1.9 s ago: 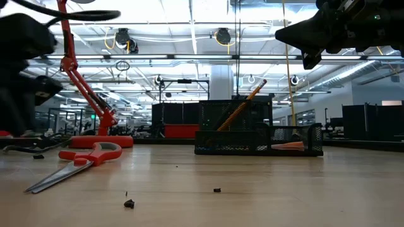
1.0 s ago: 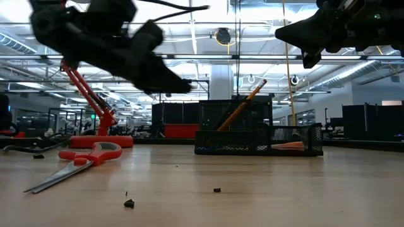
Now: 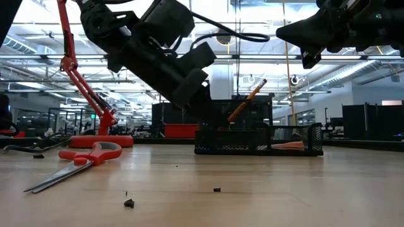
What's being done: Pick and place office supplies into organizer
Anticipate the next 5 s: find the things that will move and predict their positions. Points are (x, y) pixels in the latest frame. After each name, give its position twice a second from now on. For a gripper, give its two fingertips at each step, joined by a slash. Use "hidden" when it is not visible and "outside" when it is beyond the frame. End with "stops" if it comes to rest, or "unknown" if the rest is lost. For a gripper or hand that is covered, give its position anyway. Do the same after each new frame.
small beige eraser: (232, 123) (235, 136) (238, 150) (239, 155) (240, 155) (240, 156) hidden hidden hidden hidden (249, 100)
robot's left gripper: (227, 121)/(229, 121) (223, 124)/(226, 125) (218, 124)/(226, 126) (227, 109)/(231, 103) (238, 130)/(247, 129) (230, 150)/(245, 150) (238, 150)/(247, 152) (240, 156)/(245, 157) (236, 162)/(240, 162) (239, 158)/(243, 159) (248, 127)/(251, 126)

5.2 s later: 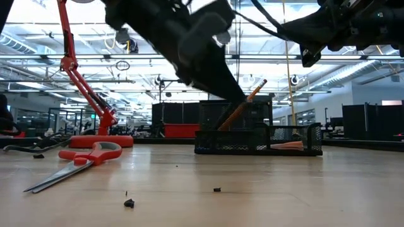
small beige eraser: (249, 100) (225, 121) hidden hidden hidden hidden hidden hidden hidden hidden hidden
robot's left gripper: (242, 98)/(246, 97) (220, 116)/(224, 115) (221, 126)/(224, 127) (224, 116)/(227, 117) (215, 77)/(218, 79) (210, 99)/(213, 101) (212, 99)/(214, 101) (212, 81)/(213, 83) (154, 55)/(148, 51) (127, 100)/(123, 103) (107, 101)/(103, 100)
robot's right gripper: (277, 31)/(277, 31) (277, 29)/(277, 29) (277, 29)/(277, 29) (277, 29)/(277, 29) (278, 24)/(278, 25) (278, 25)/(278, 25) (278, 25)/(278, 25) (278, 25)/(278, 25) (279, 25)/(278, 25) (283, 7)/(283, 7) (254, 24)/(253, 26)

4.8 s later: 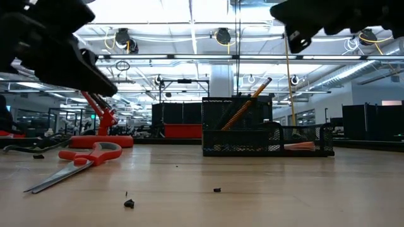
red-handled scissors: (81, 163) (77, 169) (73, 174) (71, 178) (76, 178) (134, 158) stops
robot's left gripper: (120, 91)/(117, 91) (86, 132)/(84, 131) (87, 161)/(86, 160) (46, 130)/(34, 128) (47, 187)/(19, 189) (170, 161)/(167, 162) outside (130, 3)/outside (101, 45)/(101, 44) (99, 63)/(97, 60) (101, 61)/(98, 59)
robot's right gripper: (271, 11)/(271, 12) (236, 18)/(233, 27) (243, 8)/(237, 22) (243, 8)/(237, 22) outside/(234, 12) (243, 7)/(236, 21) (242, 20)/(236, 32) (243, 15)/(236, 27) (207, 51)/(205, 60) (140, 51)/(145, 74) (134, 55)/(140, 77)

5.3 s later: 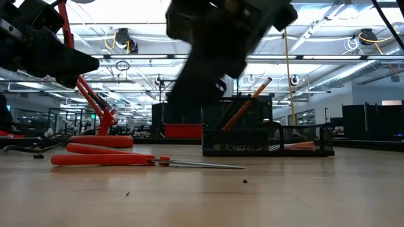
red-handled scissors: (134, 158) (134, 158) (128, 159) (109, 160) (164, 152) stops
robot's left gripper: (101, 62)/(98, 59) (100, 63)/(98, 60) (100, 63)/(98, 61) (100, 64)/(98, 61) (100, 67)/(97, 64) (92, 99)/(90, 97) (128, 94)/(126, 94) (146, 96)/(142, 96) (170, 130)/(167, 131) (166, 133)/(155, 134) (171, 140)/(152, 143)
robot's right gripper: (171, 96)/(172, 112) (160, 167)/(168, 167) (178, 211)/(181, 199) (160, 184)/(162, 179) (147, 90)/(147, 90) (145, 90)/(146, 90) (160, 54)/(160, 54) outside outside (238, 6)/(238, 6) (238, 8)/(238, 8)

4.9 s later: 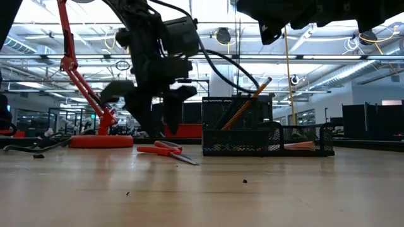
red-handled scissors: (165, 152) (165, 152) (165, 137) (171, 91) (177, 45) (188, 15) (209, 17) (224, 17) (228, 13) (228, 12) (228, 18)
robot's left gripper: (175, 135)/(155, 139) (167, 150)/(152, 153) (155, 164)/(151, 164) (163, 131)/(161, 132) (157, 71)/(155, 73) (172, 28)/(170, 31) (192, 28)/(190, 31) (210, 5)/(208, 8) (214, 1)/(212, 4) outside (214, 6)/(212, 9)
robot's right gripper: (238, 7)/(238, 7) (238, 8)/(238, 8) (239, 11)/(239, 11) (240, 16)/(239, 18) (241, 13)/(235, 28) outside/(232, 25) (233, 7)/(230, 32) (227, 12)/(227, 34) outside/(218, 17) outside/(223, 27) (228, 17)/(227, 28)

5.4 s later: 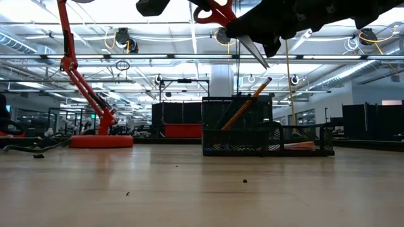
red-handled scissors: (229, 23) (229, 13) (236, 11) (232, 7) (227, 14) (225, 16) (224, 12) (221, 16) (220, 13) (223, 12) (225, 13)
robot's left gripper: (213, 5)/(211, 8) outside/(209, 3) outside outside outside/(220, 17) outside/(213, 28) outside/(213, 22) (219, 3)/(213, 17) (219, 12)/(211, 25) (219, 20)/(218, 21) (217, 17)/(217, 18)
robot's right gripper: (227, 26)/(227, 28) (227, 14)/(226, 16) (228, 14)/(227, 16) (224, 9)/(223, 11) (219, 16)/(219, 18) (218, 21)/(218, 22) (218, 14)/(217, 16) (219, 18)/(219, 20) (220, 21)/(220, 25) (219, 7)/(218, 14) (218, 28)/(218, 29)

